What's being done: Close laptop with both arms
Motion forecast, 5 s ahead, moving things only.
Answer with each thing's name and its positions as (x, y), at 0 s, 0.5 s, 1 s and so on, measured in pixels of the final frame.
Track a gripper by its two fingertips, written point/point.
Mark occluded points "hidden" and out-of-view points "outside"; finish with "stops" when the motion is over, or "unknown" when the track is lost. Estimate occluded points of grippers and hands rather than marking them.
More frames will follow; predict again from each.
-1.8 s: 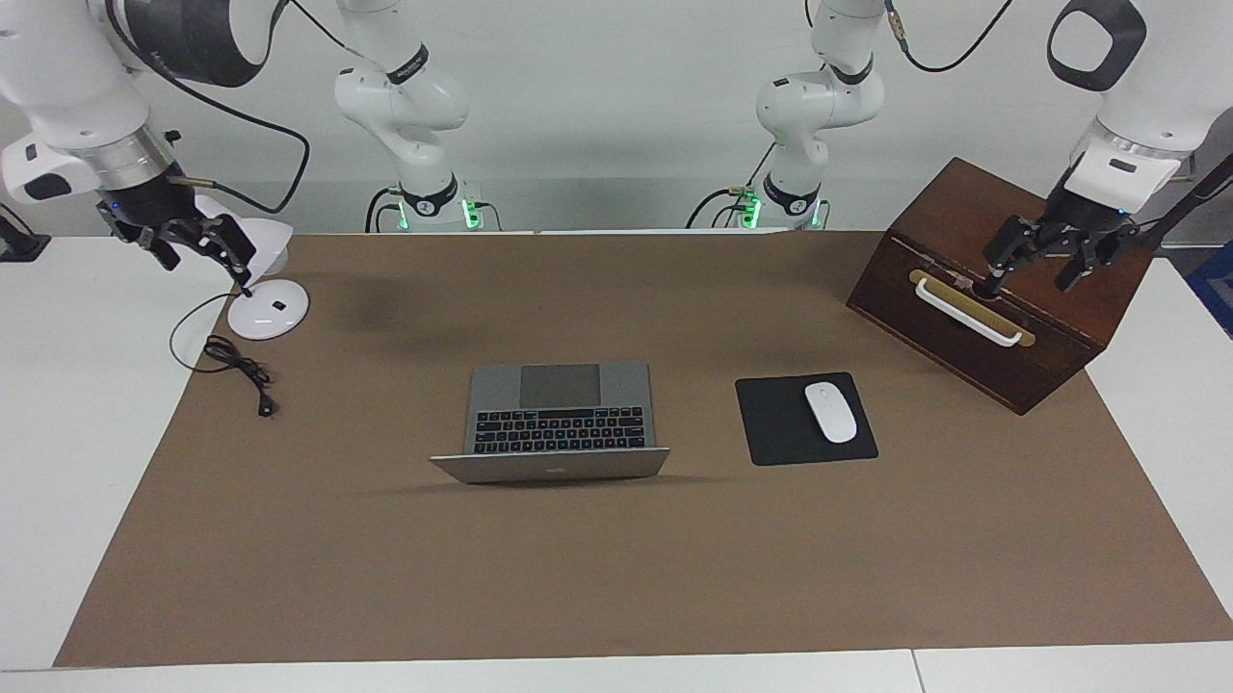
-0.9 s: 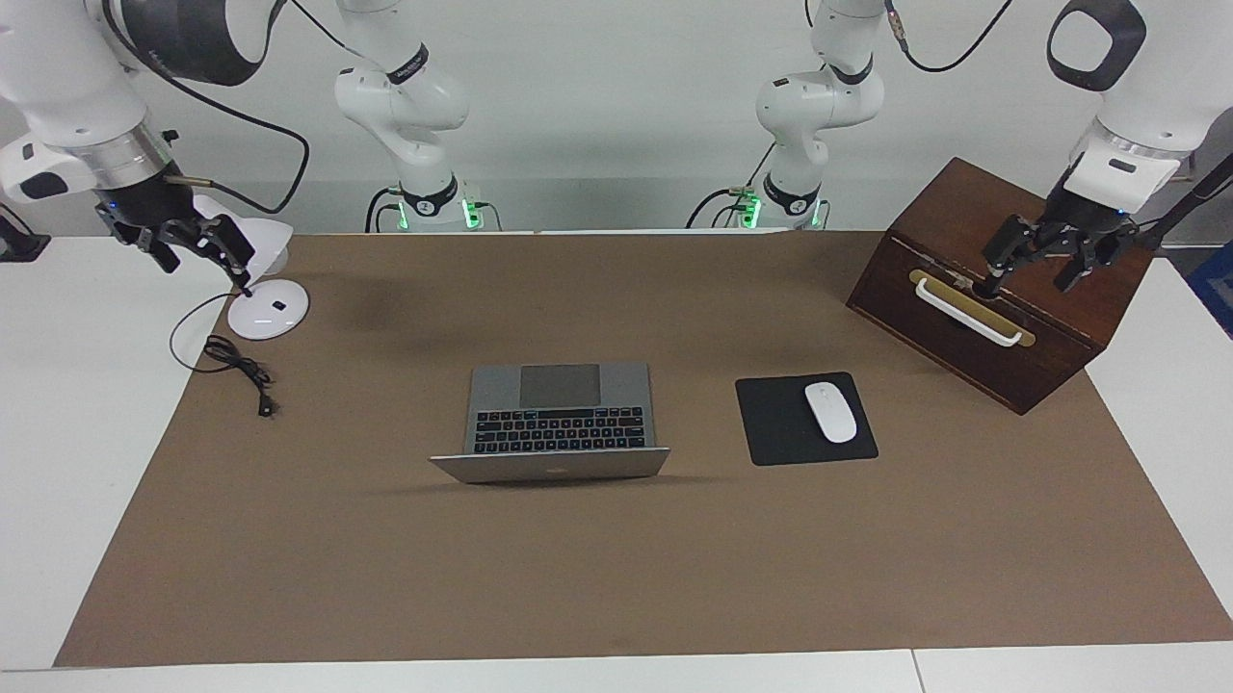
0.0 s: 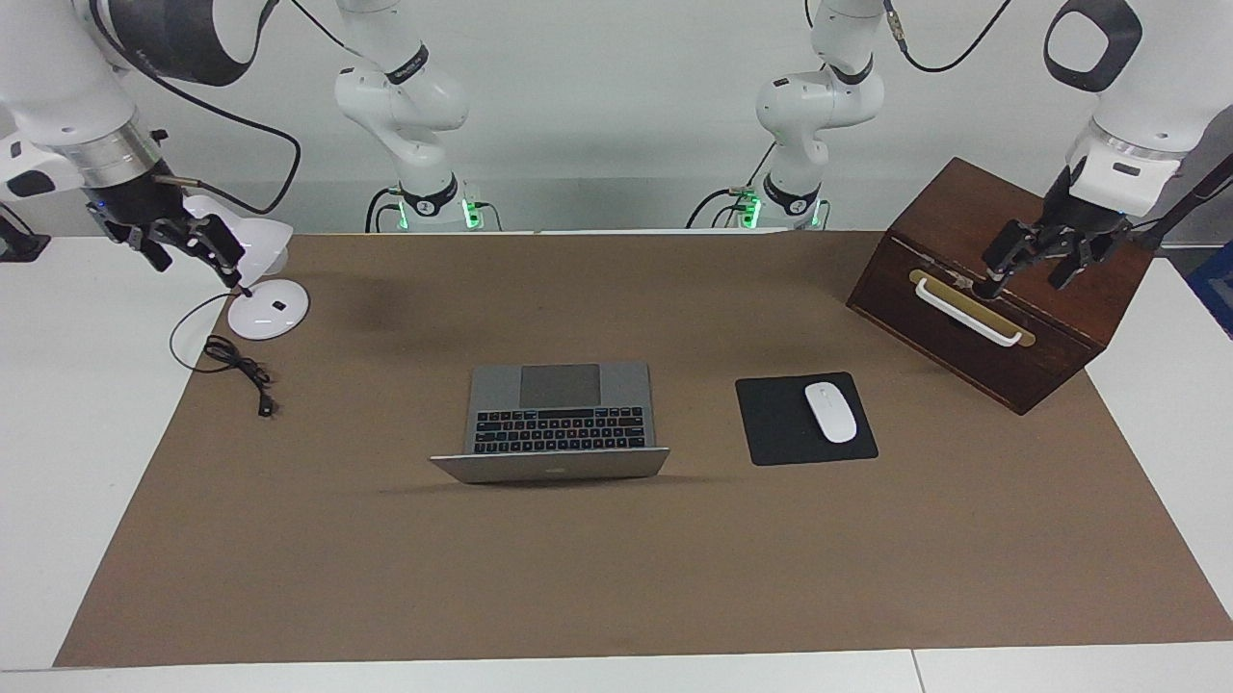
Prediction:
robot's left gripper: (997, 289)/(1056, 282) (989, 290)/(1047, 283) (1014, 295)/(1022, 294) (1027, 302)/(1027, 302) (1012, 319)/(1012, 319) (942, 334)/(943, 334) (852, 342)/(852, 342) (779, 340)/(779, 341) (713, 343)/(714, 343) (679, 353)/(679, 353) (662, 366)/(662, 366)
robot's right gripper: (167, 268)/(231, 283) (158, 274)/(222, 289) (155, 304)/(207, 315) (172, 332)/(173, 332) (172, 333)/(173, 333) (170, 334)/(171, 334) (165, 349)/(166, 349) (155, 392)/(156, 392) (179, 494)/(180, 494) (352, 498)/(353, 498) (463, 525)/(464, 525)

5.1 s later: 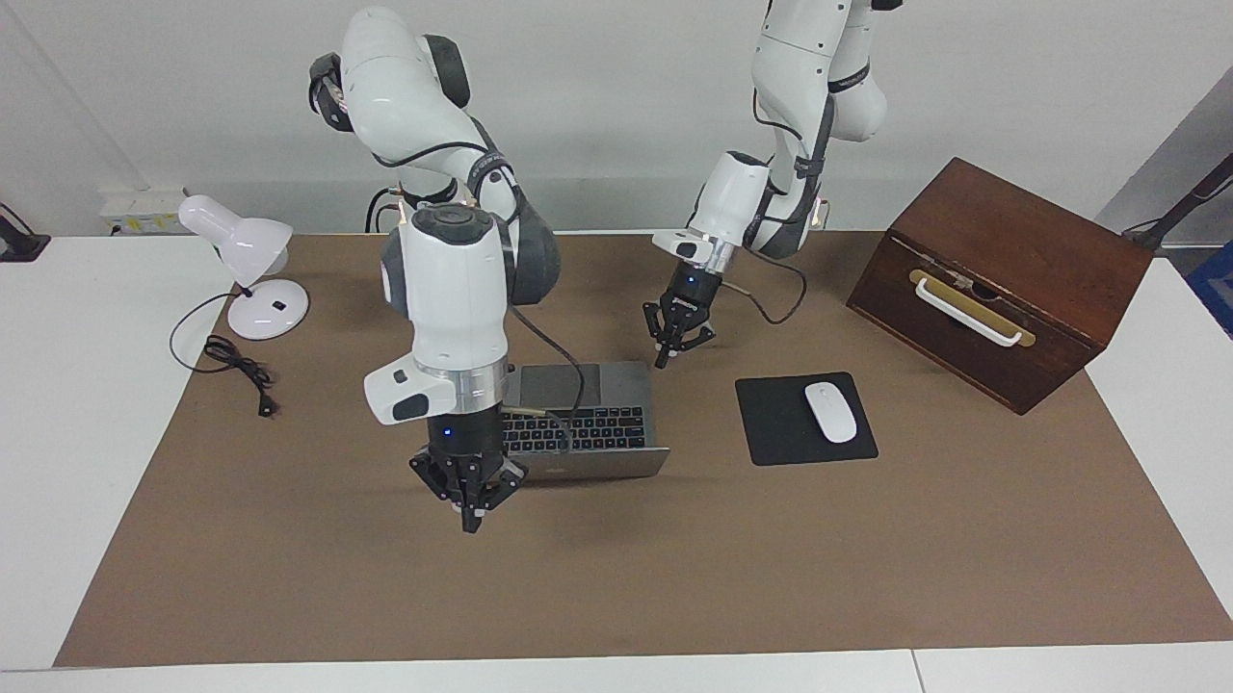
robot's right gripper: (473, 528)/(474, 528) (500, 521)/(501, 522) (499, 520)/(500, 521) (481, 520)/(482, 520) (479, 558)/(479, 558) (568, 560)/(568, 560) (554, 565)/(555, 566) (564, 571)/(564, 571) (560, 567)/(560, 567) (563, 557)/(563, 558) (575, 546)/(575, 546)

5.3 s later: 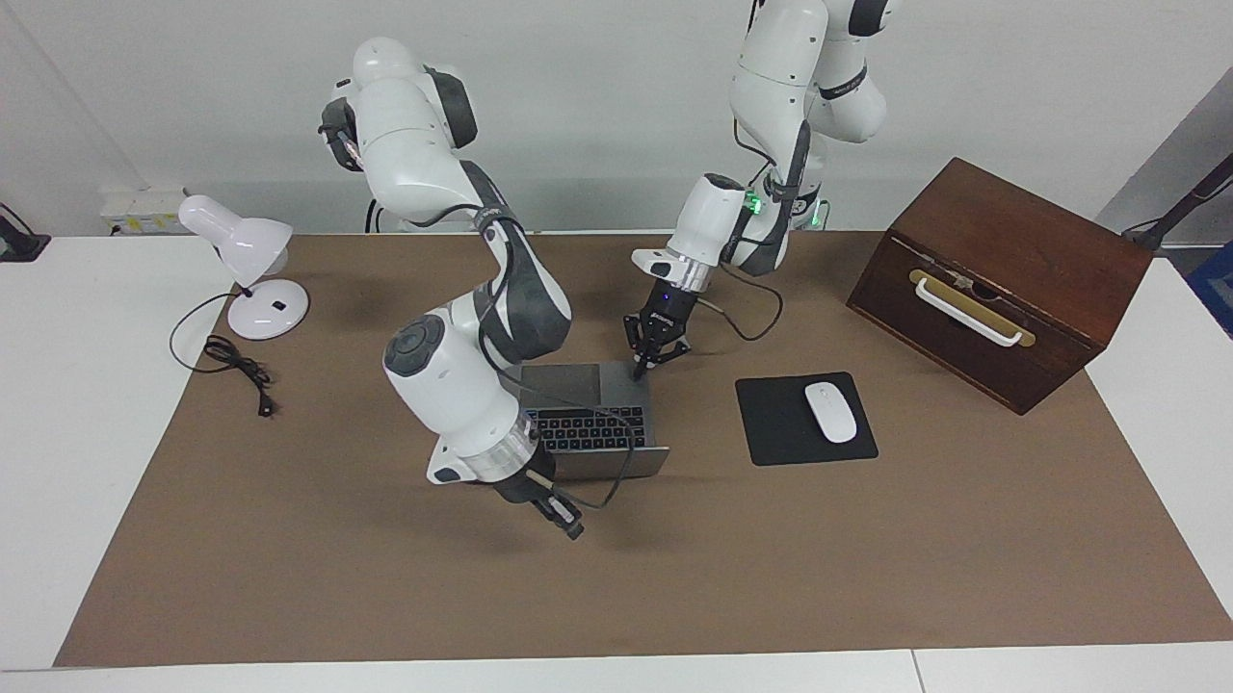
robot's right gripper: (575, 535)/(575, 535) (574, 517)/(574, 518) (576, 500)/(576, 501) (571, 480)/(571, 480) (577, 473)/(577, 473) (576, 464)/(576, 465) (579, 458)/(579, 458) (573, 449)/(573, 450) (550, 426)/(550, 426) (546, 423)/(546, 424) (541, 420)/(541, 420)

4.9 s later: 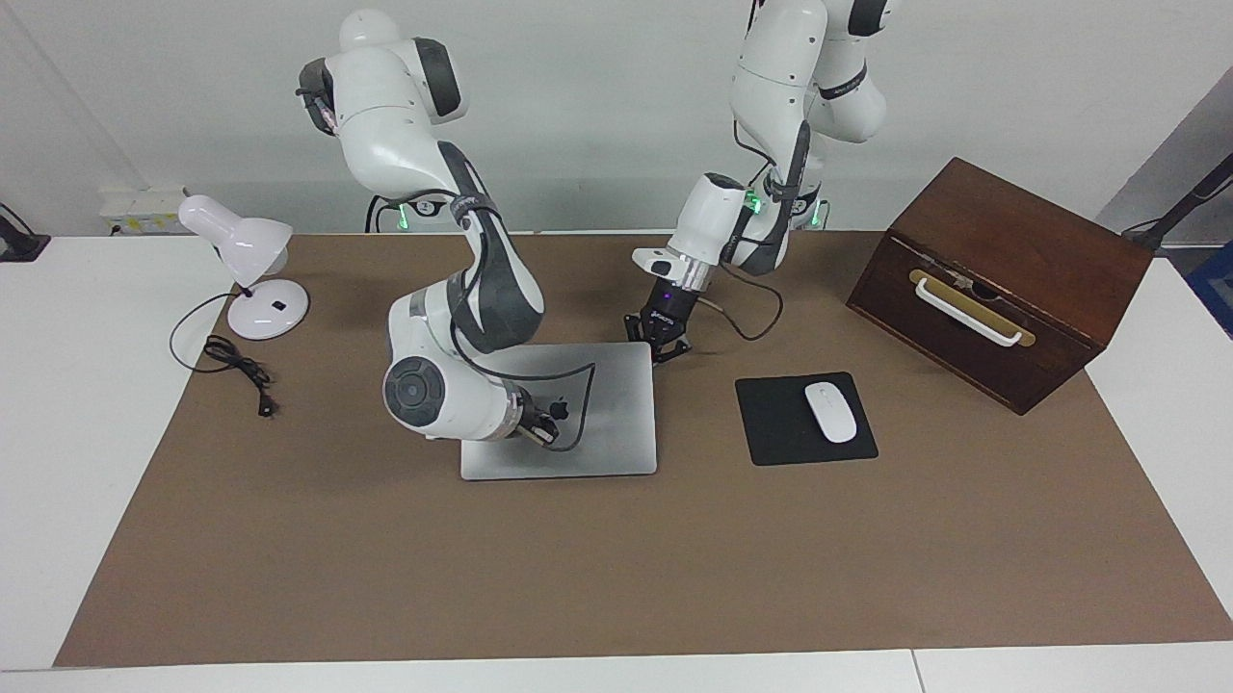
robot's left gripper: (638, 378)/(639, 378) (638, 378)/(639, 378) (638, 378)/(639, 378) (638, 378)/(639, 378) (639, 378)/(639, 378) (654, 377)/(655, 377) (699, 334)/(699, 335) (771, 290)/(772, 290) (818, 282)/(864, 290) (888, 278)/(943, 278) (932, 274)/(987, 272)
robot's right gripper: (541, 420)/(542, 420) (541, 420)/(541, 421) (540, 419)/(541, 420) (457, 404)/(458, 404) (324, 407)/(324, 407) (237, 400)/(281, 403) (209, 362)/(284, 368) (226, 353)/(293, 358) (225, 330)/(292, 334) stops

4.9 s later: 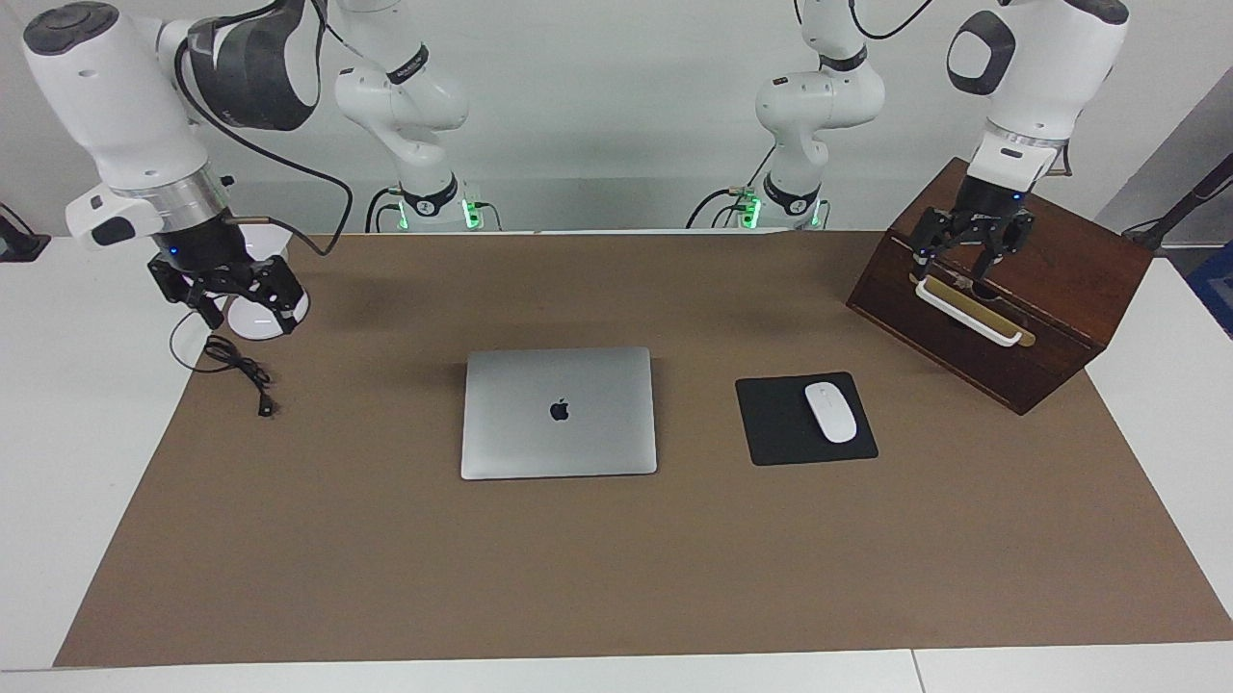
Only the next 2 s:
robot's left gripper: (924, 275)/(978, 273) (961, 260)/(1019, 258) (982, 249)/(1044, 244) (972, 258)/(1031, 252) (975, 260)/(1034, 254)

